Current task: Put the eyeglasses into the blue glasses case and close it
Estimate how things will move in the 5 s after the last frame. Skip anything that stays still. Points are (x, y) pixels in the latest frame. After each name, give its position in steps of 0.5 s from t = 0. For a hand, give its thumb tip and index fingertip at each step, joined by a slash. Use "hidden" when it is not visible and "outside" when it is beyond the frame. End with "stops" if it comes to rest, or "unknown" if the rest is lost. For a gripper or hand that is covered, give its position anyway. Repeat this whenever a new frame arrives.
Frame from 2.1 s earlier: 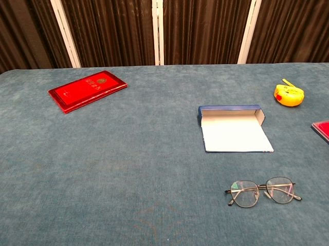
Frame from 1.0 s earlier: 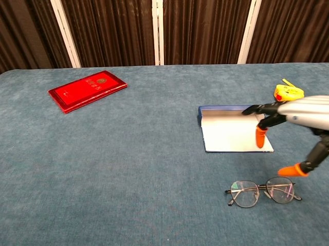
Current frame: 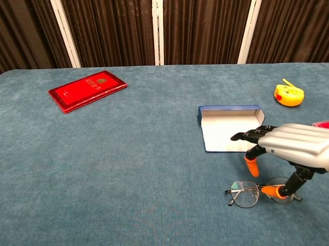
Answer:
thin-framed eyeglasses: (263, 192) (263, 192) (264, 192) (264, 189) (260, 163) (253, 120) (254, 115) (244, 120) (238, 122) stops
five-fingered robot hand: (262, 190)/(256, 176) (262, 190)/(261, 181) (260, 189)/(263, 184) (259, 185)/(266, 182) (254, 158)/(261, 157) (246, 116)/(253, 114) (246, 112)/(253, 110) (238, 116)/(242, 112) (242, 115)/(228, 99) (254, 123)/(223, 82) (253, 131)/(224, 92)

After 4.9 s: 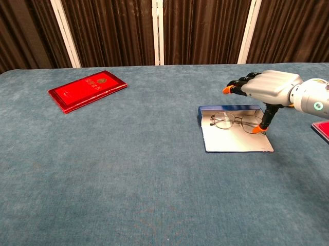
thin-framed eyeglasses: (238, 123) (238, 122) (238, 120) (237, 120) (231, 118) stops
five-fingered robot hand: (252, 132)/(223, 92) (252, 128)/(224, 88) (251, 118)/(225, 77) (263, 123)/(235, 83) (253, 117)/(228, 76) (243, 122)/(217, 80) (245, 122)/(219, 82) (246, 119)/(221, 76) (251, 146)/(216, 97) (250, 154)/(214, 107) (248, 151)/(214, 105)

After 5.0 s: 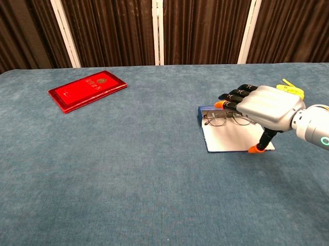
thin-framed eyeglasses: (230, 117) (230, 117) (229, 117) (225, 112) (223, 108) (221, 106) (221, 106) hidden hidden hidden hidden
blue glasses case: (235, 128) (235, 128) (234, 127) (229, 119) (226, 113) (226, 109) (226, 109) (234, 114) (252, 135) (252, 139) (253, 138)
five-fingered robot hand: (248, 151)/(214, 105) (247, 153)/(215, 109) (246, 152)/(218, 114) (242, 140)/(219, 111) (240, 128)/(221, 102) (236, 112)/(224, 89) (233, 118)/(232, 109) (234, 120)/(235, 110) (251, 136)/(257, 128) (253, 138)/(257, 129) (254, 138)/(253, 127)

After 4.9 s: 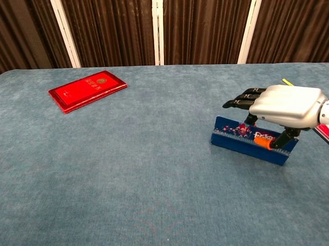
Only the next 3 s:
blue glasses case: (253, 140) (252, 132) (250, 136) stops
five-fingered robot hand: (254, 139)/(257, 131) (254, 131)/(238, 111) (259, 128)/(228, 85) (252, 146)/(225, 100) (247, 145)/(228, 110) (245, 143)/(230, 116) (265, 134)/(239, 86)

